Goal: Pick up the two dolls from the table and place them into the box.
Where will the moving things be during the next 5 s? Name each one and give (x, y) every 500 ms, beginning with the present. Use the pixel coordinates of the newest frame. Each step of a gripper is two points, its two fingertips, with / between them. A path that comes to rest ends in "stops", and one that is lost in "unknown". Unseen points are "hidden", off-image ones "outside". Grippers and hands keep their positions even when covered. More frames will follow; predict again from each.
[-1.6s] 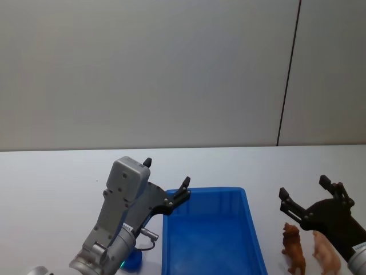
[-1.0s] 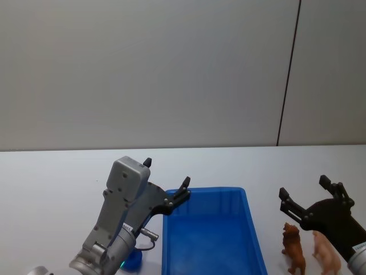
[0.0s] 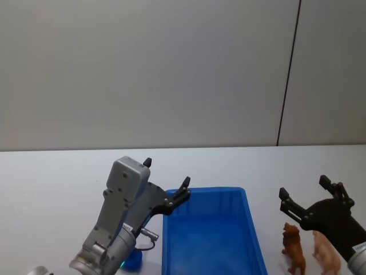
pink toy pig: (327, 253) (327, 253) (327, 253) (327, 253) (327, 253) (327, 253) (327, 253) (327, 253) (328, 247) (318, 227) (308, 207)
robot's right gripper: (282, 192)/(319, 179) (282, 192)/(319, 179) (287, 196)/(326, 185) (299, 210)/(338, 202) (309, 224)/(349, 217) (313, 238)/(353, 231) (311, 250)/(349, 243) (313, 257)/(339, 252) (319, 252)/(334, 249) (315, 228)/(330, 224) (300, 214)/(314, 209)

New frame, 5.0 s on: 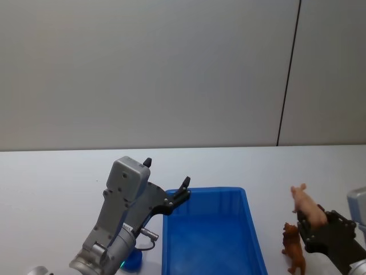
pink toy pig: (308, 207) (274, 221) (239, 235) (207, 246) (182, 242) stops
brown toy lion: (294, 249) (294, 249) (294, 249) (294, 249) (294, 249) (294, 249) (294, 249) (294, 249) (294, 246) (294, 237) (294, 229)
robot's right gripper: (300, 214)/(314, 209) (274, 217)/(288, 210) (251, 220)/(263, 211) (233, 228)/(255, 210) (236, 228)/(267, 205) (261, 225)/(295, 207) (290, 236)/(328, 222) (291, 250)/(329, 238) (283, 257)/(315, 246) (288, 258)/(303, 253) (290, 245)/(301, 241)

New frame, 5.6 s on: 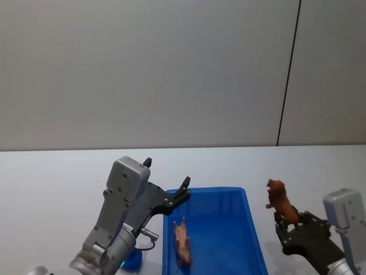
brown toy lion: (282, 203) (250, 206) (213, 241) (209, 245) stops
robot's left gripper: (149, 161)/(185, 179) (149, 161)/(185, 179) (149, 161)/(185, 179) (149, 161)/(185, 179) (148, 161)/(185, 180) (134, 170)/(171, 187) (111, 191)/(147, 205) (104, 206)/(140, 218) (106, 221)/(140, 232) (107, 233)/(141, 244) (115, 241)/(136, 248)
robot's right gripper: (277, 216)/(288, 211) (250, 210)/(260, 204) (231, 215)/(251, 202) (246, 215)/(279, 199) (277, 217)/(314, 206) (288, 218)/(326, 210) (292, 219)/(330, 211) stops

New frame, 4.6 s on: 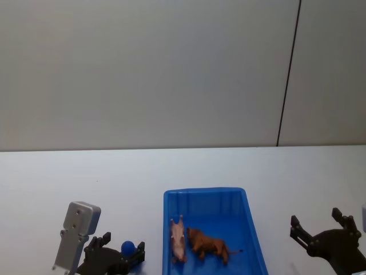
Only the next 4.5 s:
blue pawn-shaped toy: (130, 257) (130, 257) (133, 256) (145, 234) (157, 213) (177, 199) (201, 199) (205, 217) (198, 256) (186, 272)
robot's left gripper: (108, 235)/(140, 245) (116, 242)/(135, 248) (125, 244)/(134, 247) (129, 230)/(135, 232) (141, 202)/(144, 203) (173, 190)/(176, 192) (198, 189)/(200, 191) (205, 189)/(208, 191) (203, 183)/(219, 196) (197, 178)/(226, 202)

